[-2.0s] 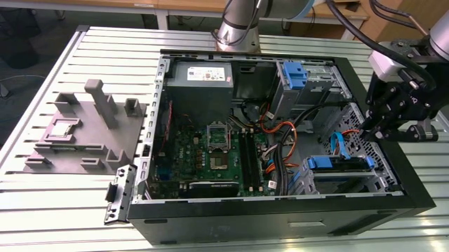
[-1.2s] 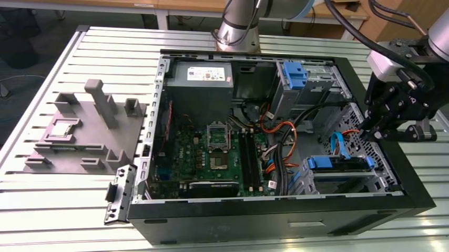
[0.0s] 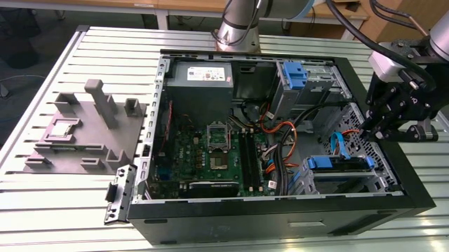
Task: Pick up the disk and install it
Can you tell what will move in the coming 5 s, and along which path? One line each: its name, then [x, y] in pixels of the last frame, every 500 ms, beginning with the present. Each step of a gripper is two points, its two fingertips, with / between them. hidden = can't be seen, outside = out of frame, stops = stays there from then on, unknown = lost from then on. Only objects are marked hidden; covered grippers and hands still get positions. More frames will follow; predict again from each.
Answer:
gripper: [364, 129]/[369, 139] [364, 129]/[369, 139] [365, 132]/[367, 136] [365, 132]/[367, 136] [365, 132]/[367, 136] [365, 132]/[367, 136] [361, 133]/[362, 136] [361, 136]/[363, 139] [362, 139]/[364, 143] [362, 142]/[363, 145] [359, 143]/[360, 147]

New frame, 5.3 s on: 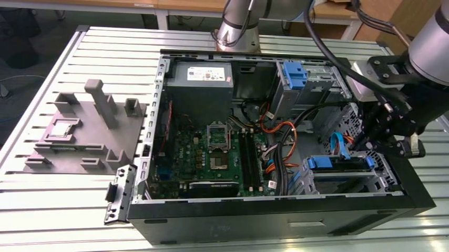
gripper: [359, 144]/[360, 147] [359, 146]/[361, 149] [360, 148]/[361, 152] [358, 149]/[360, 153] [358, 151]/[360, 155] [359, 152]/[361, 156] stops

